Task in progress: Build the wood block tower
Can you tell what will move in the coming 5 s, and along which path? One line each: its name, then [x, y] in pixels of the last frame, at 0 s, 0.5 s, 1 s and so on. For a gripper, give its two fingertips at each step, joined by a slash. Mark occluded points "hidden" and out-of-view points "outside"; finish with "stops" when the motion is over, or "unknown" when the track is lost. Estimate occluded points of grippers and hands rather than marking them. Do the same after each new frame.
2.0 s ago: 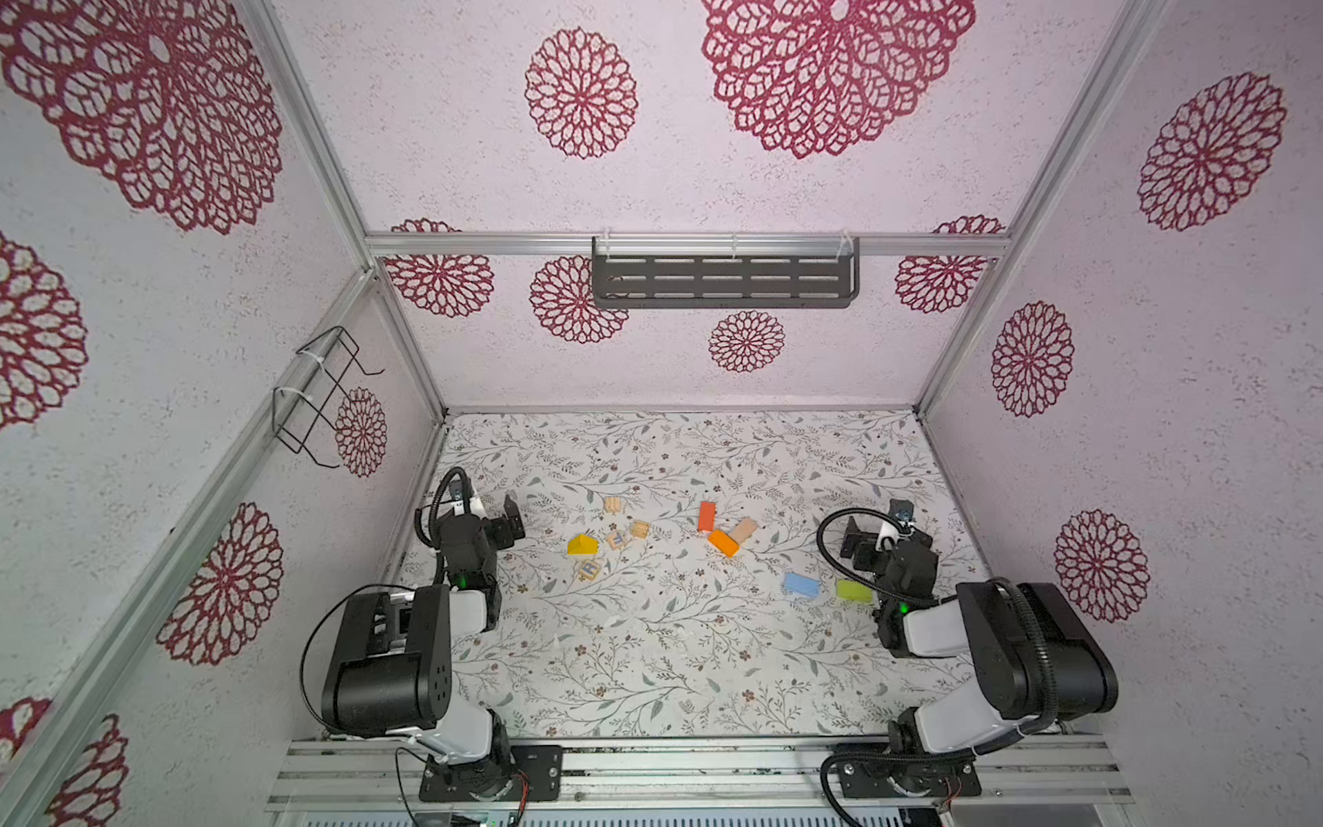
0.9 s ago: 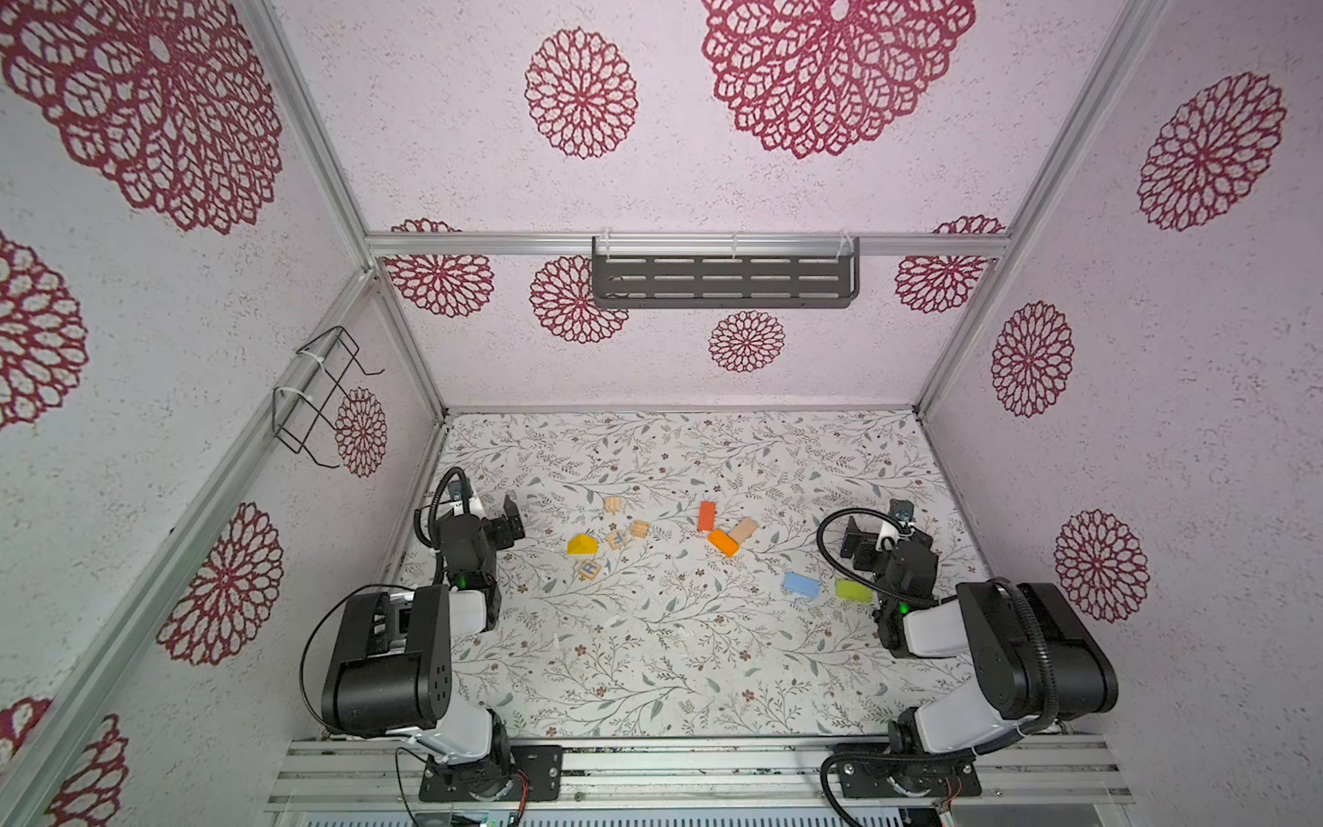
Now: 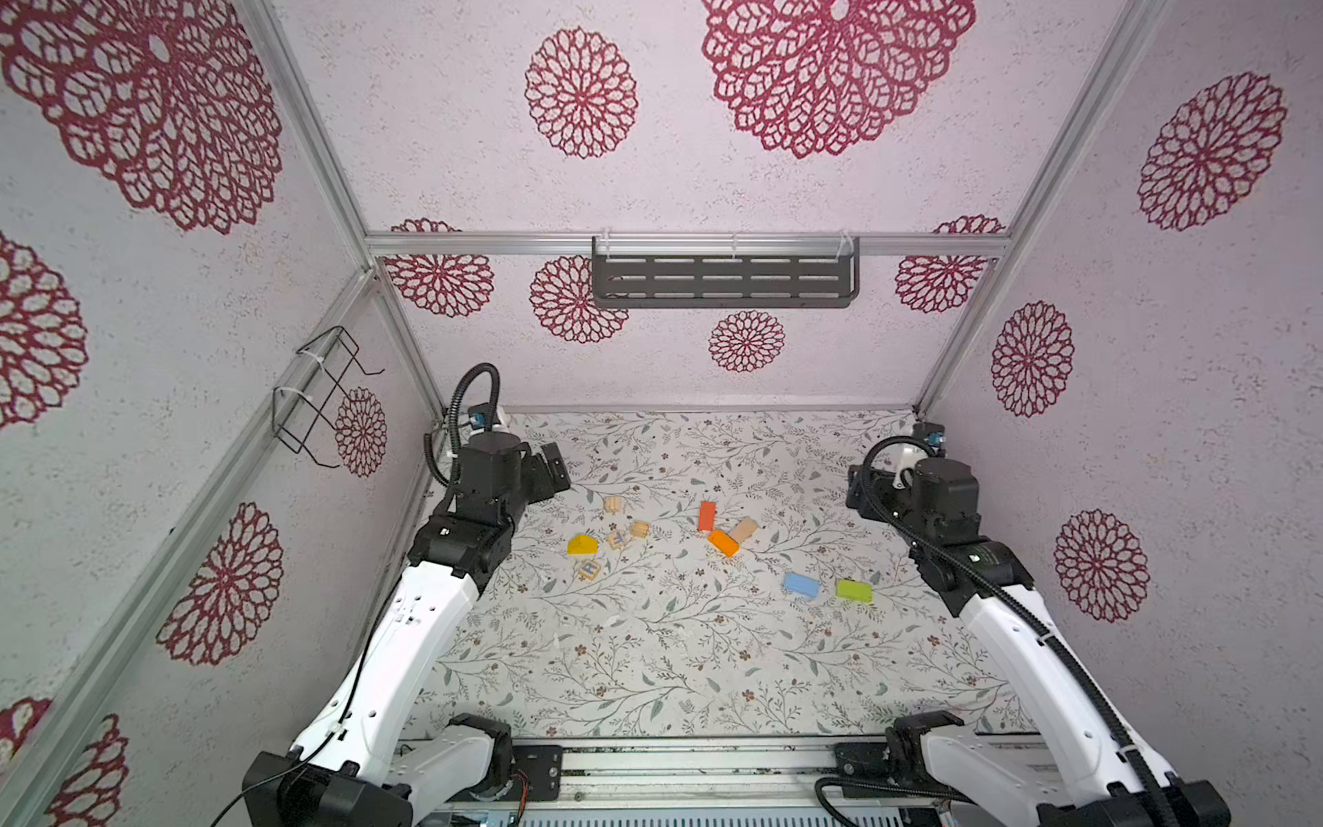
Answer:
red rectangular block: [707, 515] [707, 515] [707, 515] [707, 515] hidden hidden hidden hidden hidden [684, 581] [684, 581]
robot's left gripper: [501, 467]/[557, 451] [526, 519]/[579, 503] [525, 542]/[575, 523] [523, 554]/[572, 532] [522, 555]/[572, 533] [521, 556]/[571, 532] [519, 568]/[569, 544] [522, 587]/[572, 564] [528, 588]/[579, 566] [542, 565]/[595, 547] [563, 538]/[614, 523]
robot's right gripper: [848, 471]/[894, 480] [766, 496]/[799, 500] [710, 491]/[737, 493] [699, 506]/[724, 507] [695, 516]/[715, 516] [697, 518]/[712, 519] [677, 534]/[693, 534] [675, 578]/[692, 578] [671, 580]/[697, 581] [667, 570]/[700, 565] [706, 536]/[726, 529]

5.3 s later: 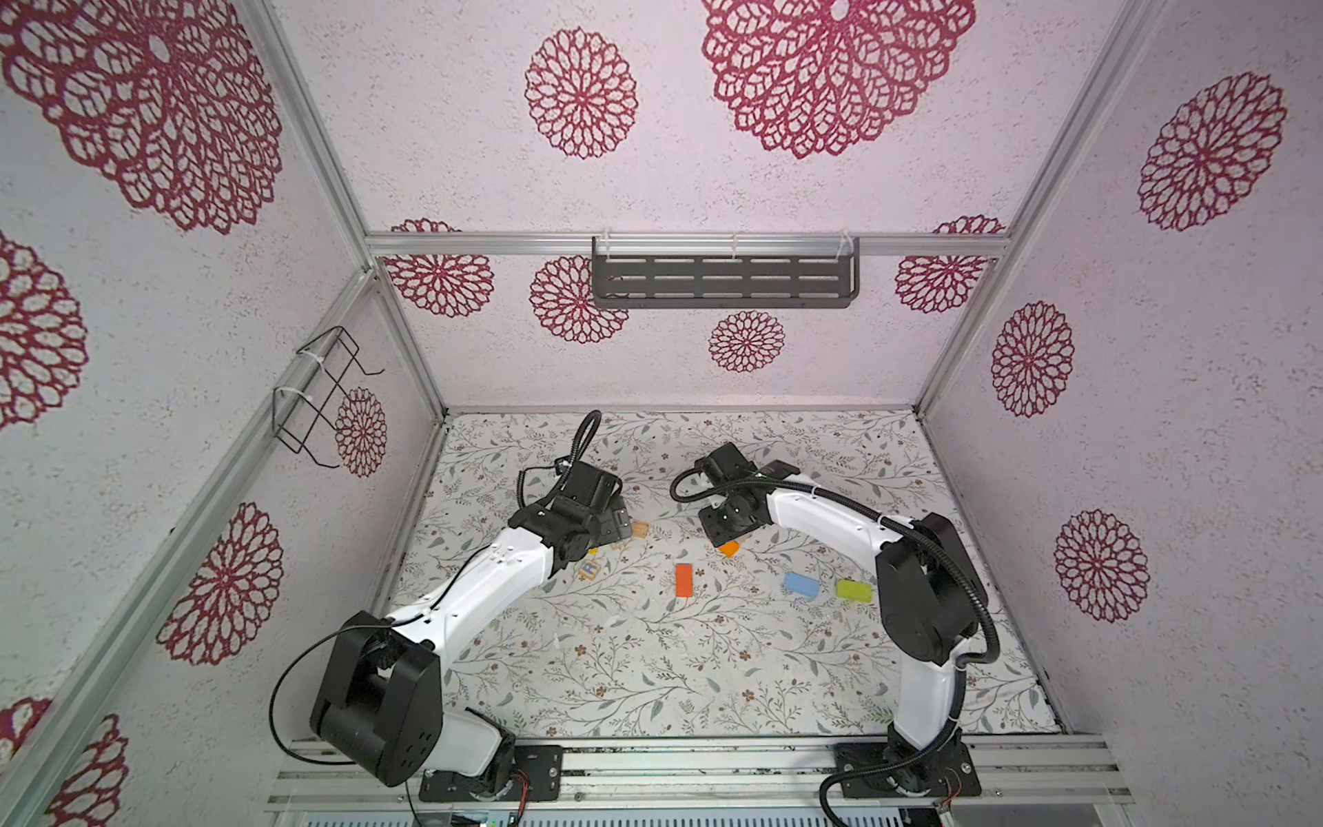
orange rectangular block: [724, 542] [724, 542] [724, 542] [721, 546] [716, 560] [710, 574] stops
robot's left gripper: [569, 532]/[620, 517] [576, 537]/[626, 524] [576, 538]/[626, 525] [572, 543]/[623, 530] [565, 553]/[616, 539] [560, 570]/[612, 555] [564, 574]/[615, 559] [565, 572]/[616, 557] [568, 574]/[620, 560] [619, 574]/[621, 574] [655, 584]/[657, 584]
robot's right gripper: [706, 535]/[728, 525] [704, 539]/[727, 527] [706, 541]/[724, 532] [710, 540]/[723, 534] [706, 550]/[720, 547] [701, 569]/[715, 569] [695, 569]/[709, 570] [691, 567]/[710, 569] [698, 566]/[708, 567] [728, 567]/[730, 567] [716, 578]/[717, 578]

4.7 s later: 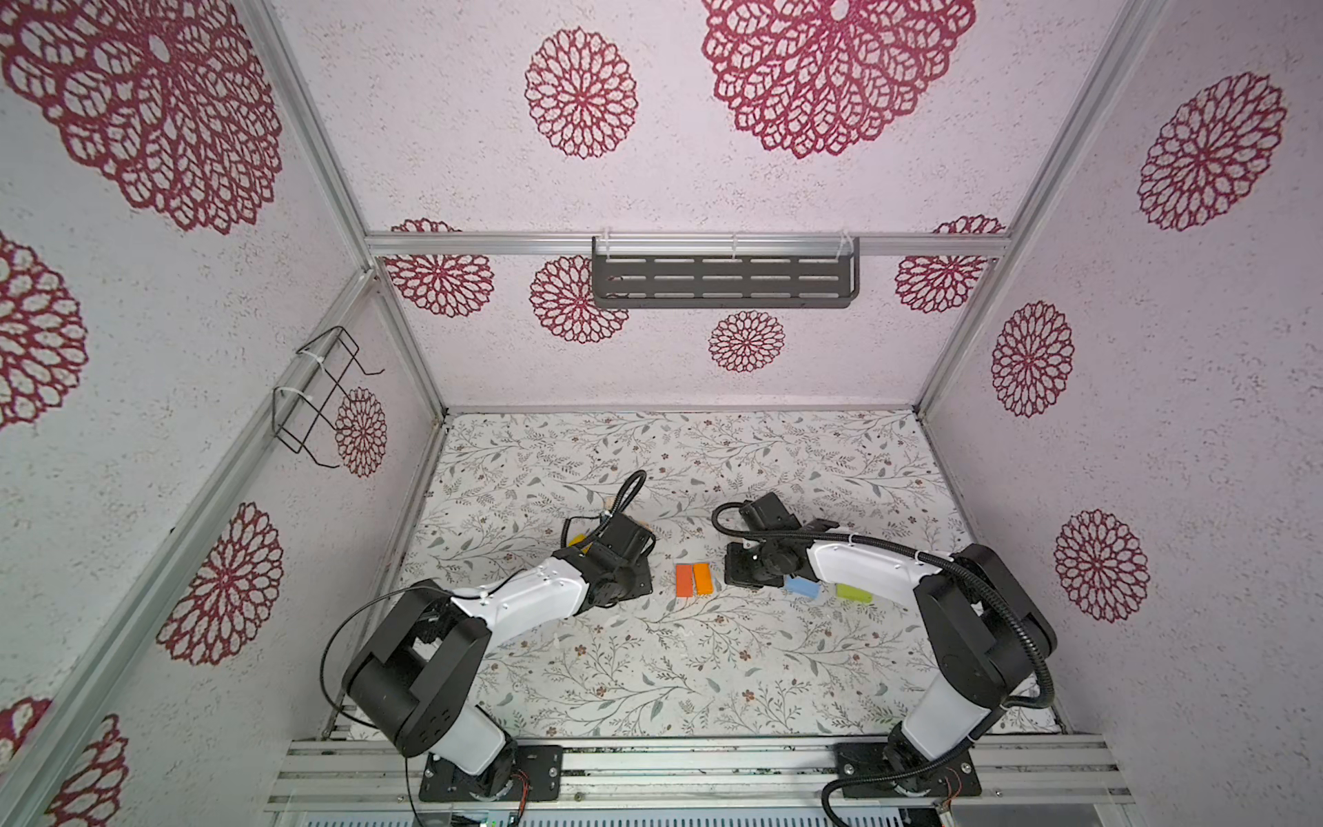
robot's left gripper: [636, 581]/[637, 581] [661, 582]/[663, 582] [674, 580]/[675, 580] [677, 580]/[678, 580] [683, 574]/[684, 573] [670, 565]/[672, 565] [617, 569]/[668, 558] [594, 576]/[645, 563] stops
robot's right gripper: [726, 577]/[728, 577] [712, 579]/[714, 579] [711, 580]/[712, 580] [716, 577]/[718, 577] [724, 574]/[728, 575] [736, 562]/[752, 564] [771, 571]/[807, 575] [785, 585]/[830, 593] [781, 579]/[825, 590] [785, 581]/[816, 589] [782, 579]/[814, 586]

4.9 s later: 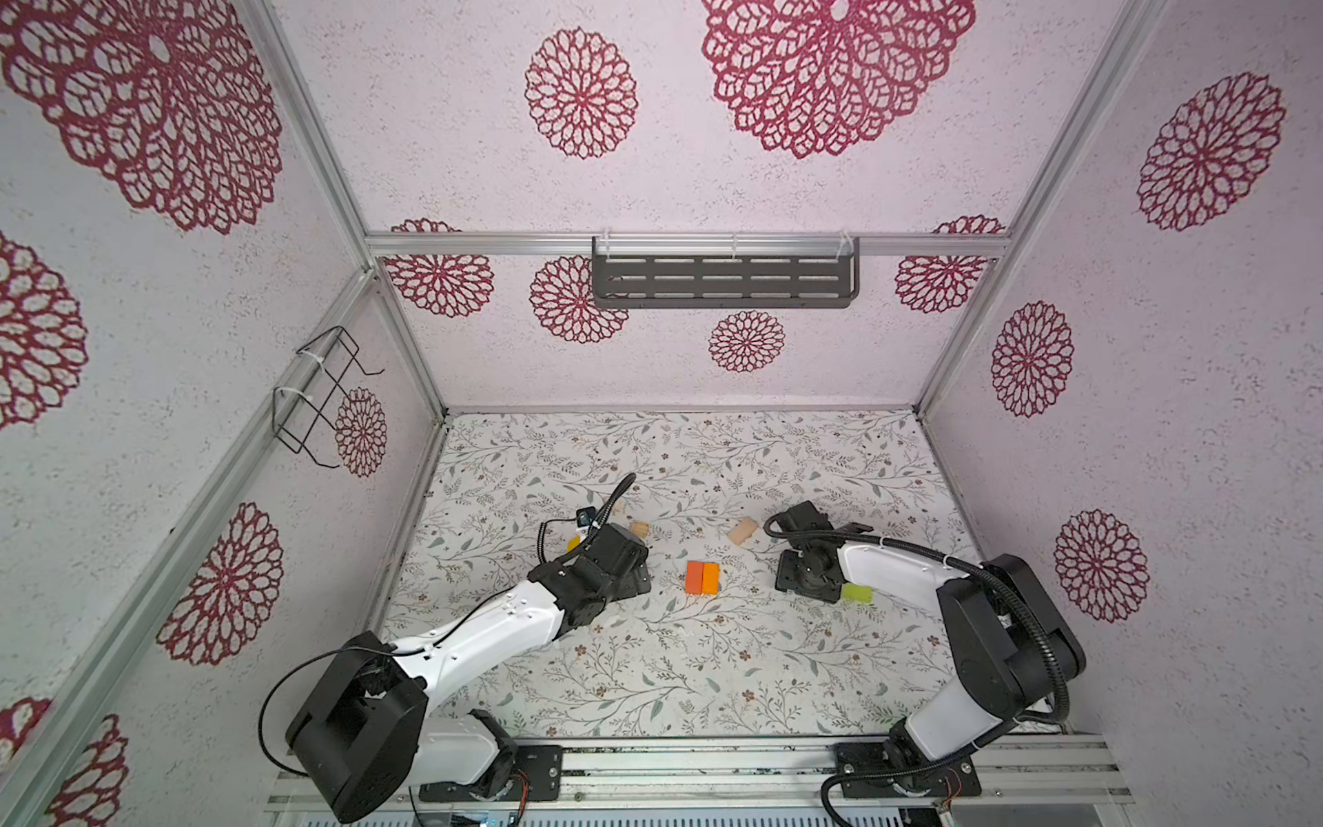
robot's left gripper: [587, 578]/[638, 566] [581, 576]/[632, 562] [562, 588]/[612, 571] [555, 597]/[605, 579] [556, 604]/[604, 587] [556, 608]/[605, 591] [556, 608]/[605, 590] [556, 608]/[605, 591] [556, 602]/[605, 584] [571, 560]/[622, 544] [602, 515]/[650, 502]
robot's right gripper: [784, 582]/[816, 590] [763, 556]/[795, 562] [710, 552]/[742, 554] [693, 561]/[725, 563] [688, 570]/[720, 573] [689, 575]/[720, 576] [688, 574]/[719, 576] [686, 573]/[719, 575] [680, 572]/[725, 574] [702, 547]/[750, 533] [732, 547]/[765, 525]

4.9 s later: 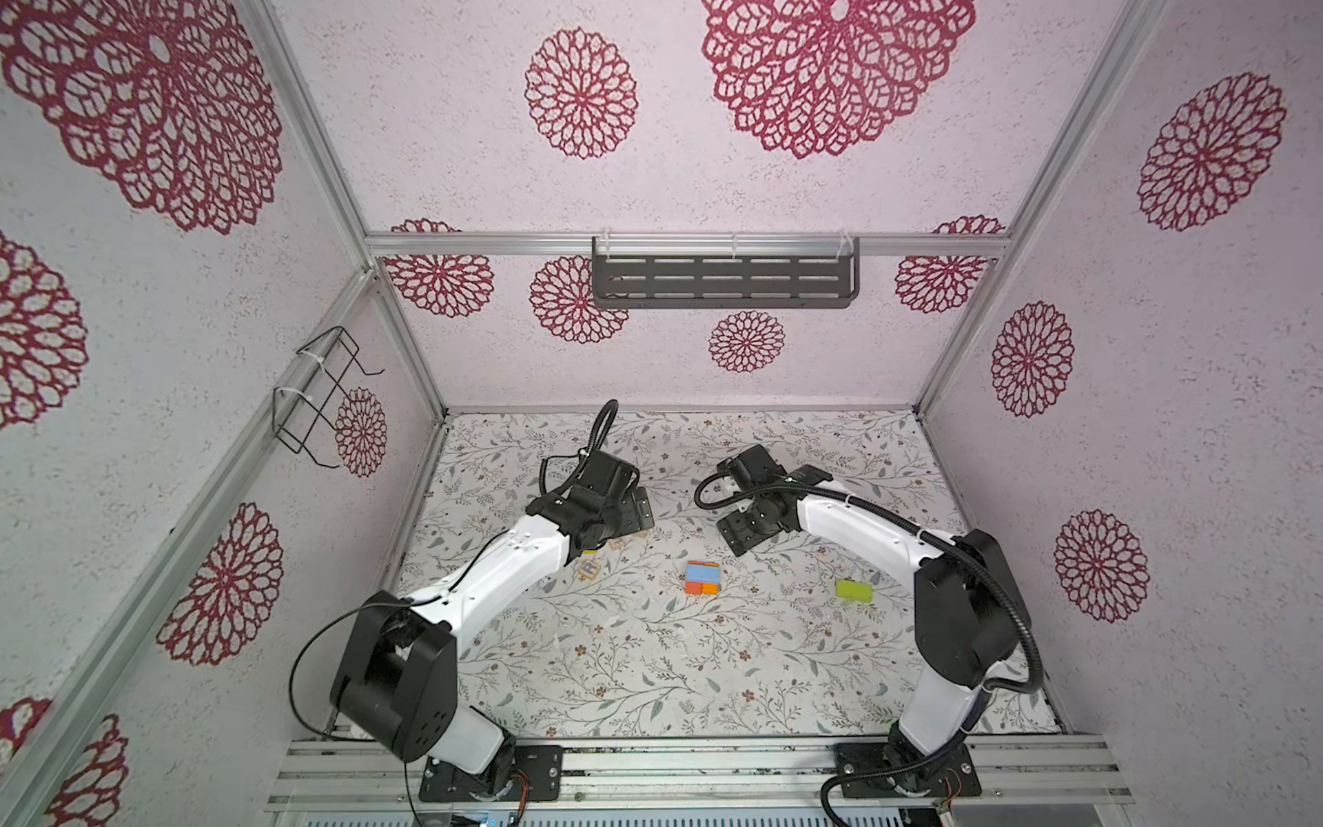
robot's left gripper: [594, 521]/[643, 508] [602, 509]/[648, 495] [605, 510]/[650, 496] [608, 506]/[653, 492] [608, 509]/[653, 494] [601, 514]/[646, 498] [591, 553]/[639, 538] [572, 590]/[620, 574] [568, 600]/[616, 584] stops
robot's right gripper: [730, 540]/[768, 518] [728, 544]/[759, 522] [733, 533]/[758, 516] [733, 534]/[760, 515] [737, 537]/[759, 522] [743, 534]/[769, 525] [728, 538]/[759, 536] [703, 556]/[736, 558] [689, 560]/[721, 561] stops

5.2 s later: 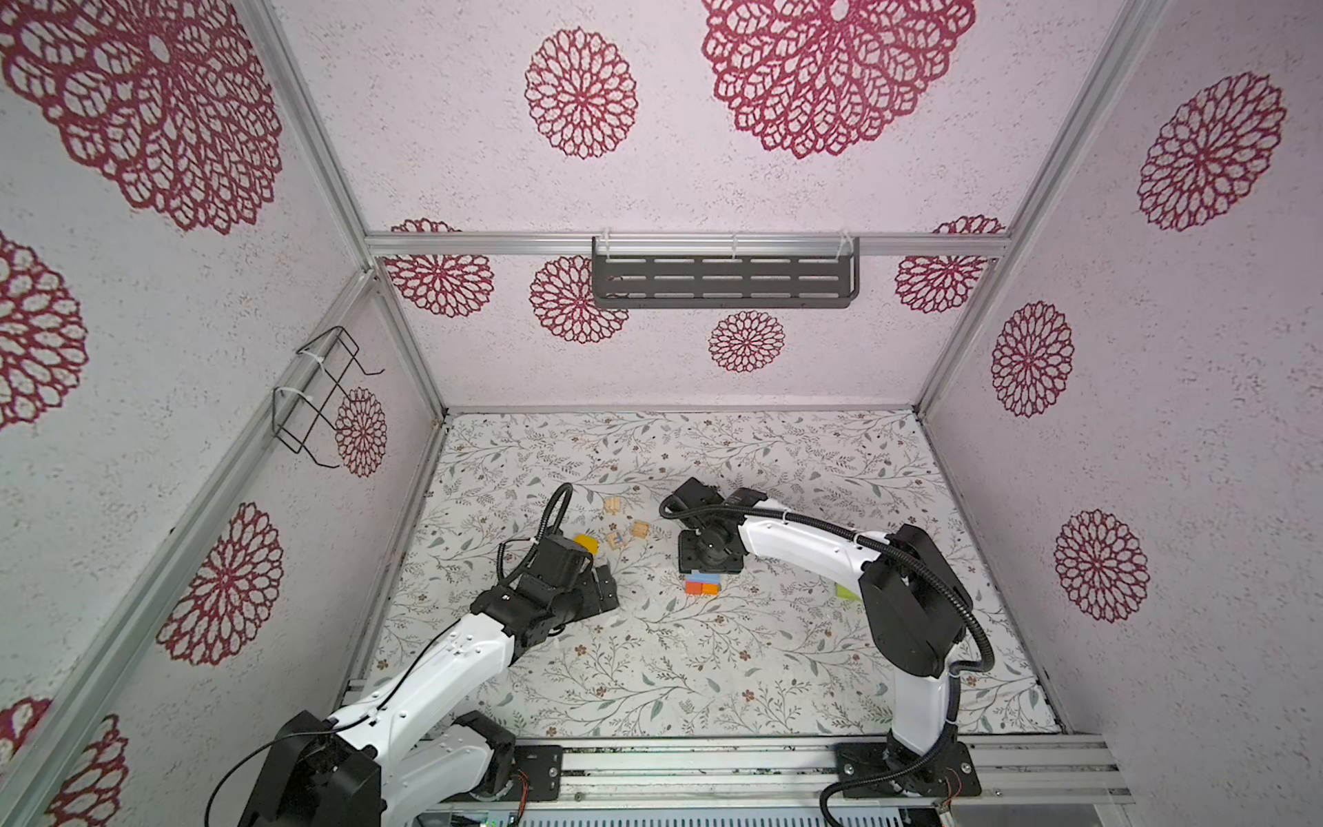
robot's left gripper: [567, 602]/[616, 586] [566, 604]/[615, 588] [566, 606]/[614, 590] [566, 606]/[614, 591] [565, 606]/[614, 590] [565, 605]/[614, 590] [565, 605]/[614, 590] [565, 605]/[614, 590] [568, 595]/[617, 580] [622, 559]/[672, 551] [638, 550]/[687, 544]
robot's right gripper: [686, 563]/[717, 564] [686, 569]/[718, 569] [687, 569]/[718, 570] [689, 572]/[720, 572] [689, 573]/[721, 573] [685, 568]/[717, 569] [687, 568]/[720, 569] [677, 570]/[728, 570] [701, 549]/[753, 549] [824, 573]/[873, 590] [837, 591]/[882, 611]

